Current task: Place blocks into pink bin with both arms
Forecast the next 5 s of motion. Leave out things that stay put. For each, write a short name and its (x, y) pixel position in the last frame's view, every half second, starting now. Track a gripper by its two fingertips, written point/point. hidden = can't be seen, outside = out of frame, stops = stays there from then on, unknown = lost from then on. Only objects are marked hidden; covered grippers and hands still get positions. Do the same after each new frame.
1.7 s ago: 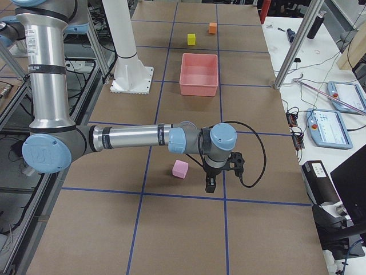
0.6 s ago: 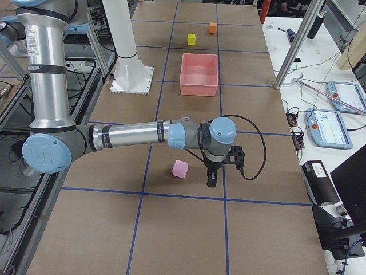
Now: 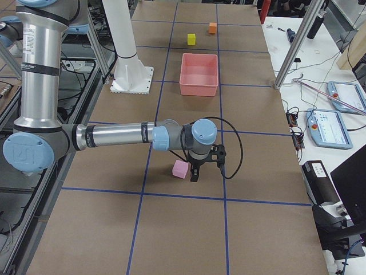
pink block: (180, 169) (180, 169) (180, 169) (180, 170) (180, 171) (180, 171) (187, 157) (201, 125) (215, 94) (211, 79) (207, 75)
robot's left gripper: outside outside outside outside outside outside outside (203, 8)/(204, 12) (199, 25)/(201, 29) (194, 33)/(196, 38) (193, 33)/(195, 38)
robot's right gripper: (194, 159)/(193, 178) (187, 162)/(183, 178) (184, 164)/(179, 180) (185, 161)/(180, 177) (184, 162)/(179, 178) (184, 163)/(179, 178) (186, 157)/(183, 167) (206, 125)/(203, 135) (218, 88)/(214, 96) (213, 71)/(209, 78) (209, 71)/(205, 77)

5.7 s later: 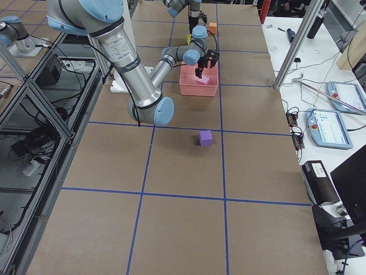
purple block: (206, 137) (206, 137) (206, 137) (206, 137) (206, 137) (206, 137) (206, 137) (206, 137) (206, 137) (207, 126) (211, 99)
yellow block: (191, 39) (192, 46) (193, 52) (194, 59) (194, 61) (194, 63) (194, 65) (195, 66) (197, 68) stops
robot's left gripper: (190, 37)/(192, 41) (191, 34)/(193, 37) (197, 36)/(200, 38) (193, 56)/(196, 59) (193, 62)/(196, 66) (193, 62)/(195, 66) (192, 62)/(195, 67) (191, 60)/(195, 67) (191, 60)/(195, 67) (193, 55)/(197, 62) (200, 38)/(203, 43)
robot's right gripper: (206, 69)/(201, 78) (215, 68)/(208, 80) (217, 99)/(212, 112) (212, 125)/(211, 139) (210, 126)/(211, 139) (207, 122)/(208, 135) (208, 121)/(211, 133) (205, 126)/(208, 137) (202, 131)/(206, 142) (202, 132)/(204, 139) (210, 106)/(211, 114)

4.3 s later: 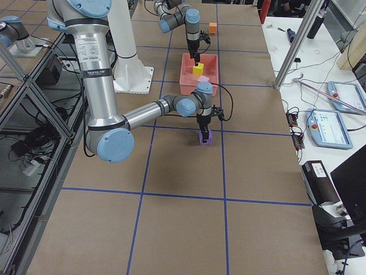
purple block: (206, 137) (210, 110) (214, 82) (208, 76) (200, 75) (193, 76) (189, 77) stops
orange block: (213, 28) hidden hidden hidden hidden (213, 28) (213, 28) hidden hidden hidden (208, 43)
robot's left gripper: (191, 59)/(196, 66) (198, 45)/(202, 50) (203, 28)/(205, 33) (210, 14)/(210, 20) (219, 16)/(218, 23) (219, 19)/(218, 27) (215, 19)/(214, 26) (213, 22)/(212, 28) (213, 24)/(213, 30) (216, 29)/(217, 32) (209, 41)/(212, 43)
robot's right gripper: (202, 133)/(205, 142) (205, 122)/(207, 130) (214, 81)/(213, 89) (205, 62)/(203, 69) (196, 68)/(194, 74) (192, 65)/(190, 74) (207, 64)/(203, 75) (219, 65)/(215, 78) (228, 64)/(223, 77) (226, 87)/(224, 101) (218, 112)/(218, 127)

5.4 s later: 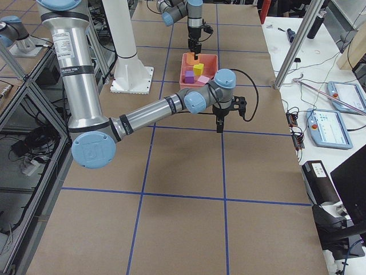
orange block: (192, 58) (191, 68) (189, 77) (188, 82) stops
robot's left gripper: (191, 58)/(194, 61) (184, 69)/(186, 73) (187, 67)/(191, 73) (190, 48)/(192, 54) (197, 22)/(196, 28) (206, 2)/(203, 7) outside outside outside outside outside
robot's right gripper: (219, 117)/(219, 132) (220, 117)/(220, 132) (220, 116)/(220, 132) (220, 120)/(220, 135) (219, 132)/(220, 148) (222, 140)/(222, 157) (215, 155)/(216, 174) (209, 163)/(209, 182) (208, 166)/(207, 185) (209, 166)/(208, 186) (204, 170)/(203, 190)

